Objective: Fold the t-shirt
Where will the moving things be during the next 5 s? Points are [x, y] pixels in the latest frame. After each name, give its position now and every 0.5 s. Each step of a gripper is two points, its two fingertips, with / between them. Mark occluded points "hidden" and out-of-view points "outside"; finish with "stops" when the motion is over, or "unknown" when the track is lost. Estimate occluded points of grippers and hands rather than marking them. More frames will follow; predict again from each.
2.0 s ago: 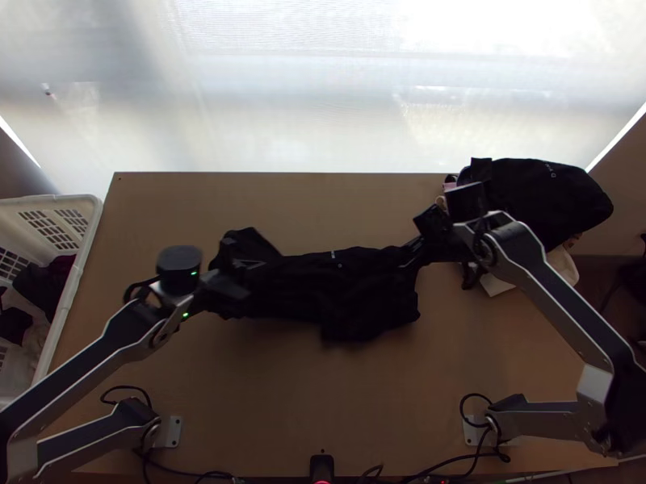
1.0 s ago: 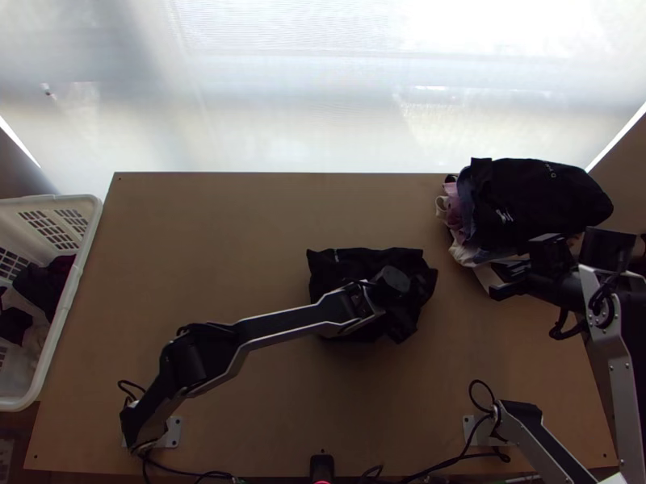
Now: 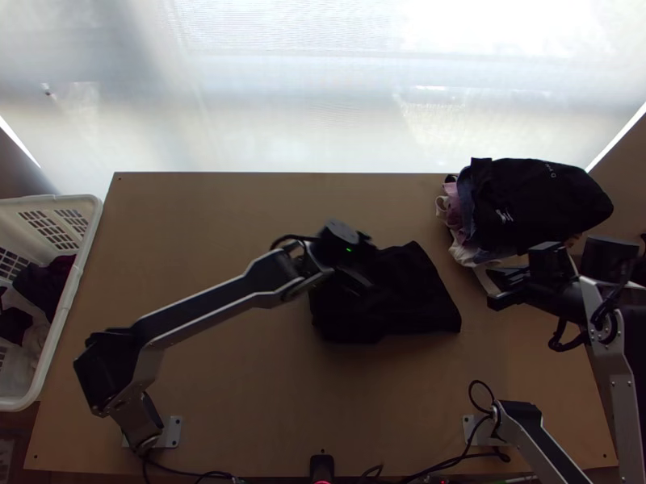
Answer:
black t-shirt: [383, 294] [383, 294] [383, 294] [383, 294] [381, 294] [366, 296] stops
robot's left gripper: [381, 261]/[362, 293] [316, 211]/[330, 245] [349, 257]/[360, 269] [367, 285]/[367, 285] [341, 304]/[341, 304] [307, 320]/[307, 320] [295, 316]/[295, 316] [276, 293]/[292, 315] [223, 264]/[249, 284] [186, 262]/[216, 278] [155, 257]/[188, 271]
robot's right gripper: [482, 271]/[482, 271] [436, 273]/[436, 273] [398, 273]/[398, 273] [387, 273]/[387, 273] [388, 276]/[388, 276] [394, 274]/[394, 274] [416, 268]/[416, 268] [413, 290]/[425, 279] [378, 331]/[397, 296] [351, 351]/[364, 314] [331, 354]/[342, 319]

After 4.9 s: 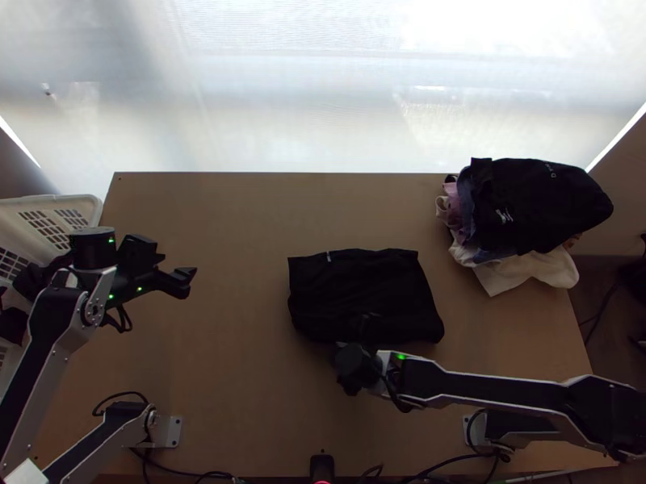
black t-shirt: [363, 296] [363, 296] [362, 296] [358, 296] [357, 287] [352, 253] [362, 208] [381, 169] [426, 142] [460, 130] [455, 134]
robot's left gripper: [163, 258]/[196, 272] [136, 258]/[171, 270] [126, 269]/[162, 277] [121, 275]/[158, 282] [107, 277]/[146, 283] [93, 269]/[133, 274] [84, 268]/[125, 271] [80, 269]/[122, 271] [81, 276]/[122, 276] [76, 280]/[118, 278] [70, 287]/[114, 283]
robot's right gripper: [334, 355]/[345, 319] [327, 345]/[336, 312] [317, 334]/[322, 305] [311, 318]/[311, 311] [310, 281]/[310, 279] [330, 214]/[331, 212] [352, 168]/[354, 167] [382, 117]/[383, 116] [447, 80]/[449, 79] [490, 71]/[492, 70] [477, 70]/[480, 69]

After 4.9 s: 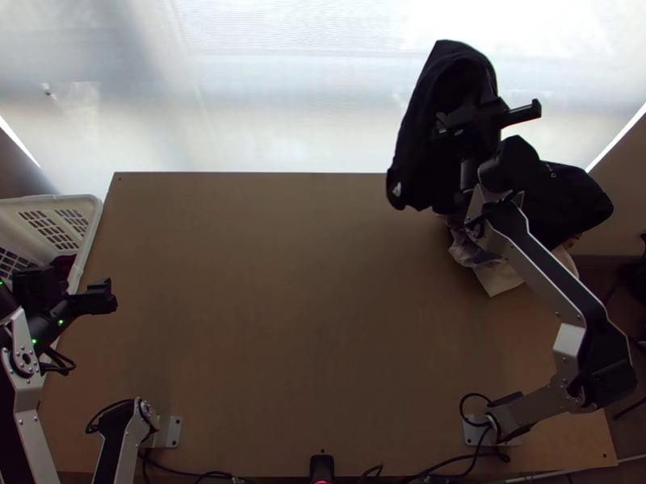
black t-shirt: [446, 129] [490, 155] [525, 192] [526, 197] [527, 202] stops
robot's left gripper: [70, 284]/[114, 281] [71, 300]/[116, 296] [72, 311]/[118, 309] [76, 314]/[121, 312] [79, 318]/[125, 318] [82, 322]/[127, 322] [85, 325]/[131, 325] [97, 315]/[145, 322] [114, 291]/[159, 302] [156, 296]/[191, 313] [175, 303]/[206, 325]
robot's right gripper: [476, 68]/[478, 67] [534, 99]/[537, 99] [587, 170]/[589, 170] [582, 203]/[588, 204] [553, 225]/[591, 227] [597, 217]/outside [535, 210]/[593, 199] [527, 263]/[586, 265] [509, 281]/[561, 285] [490, 291]/[538, 291] [484, 294]/[530, 291]

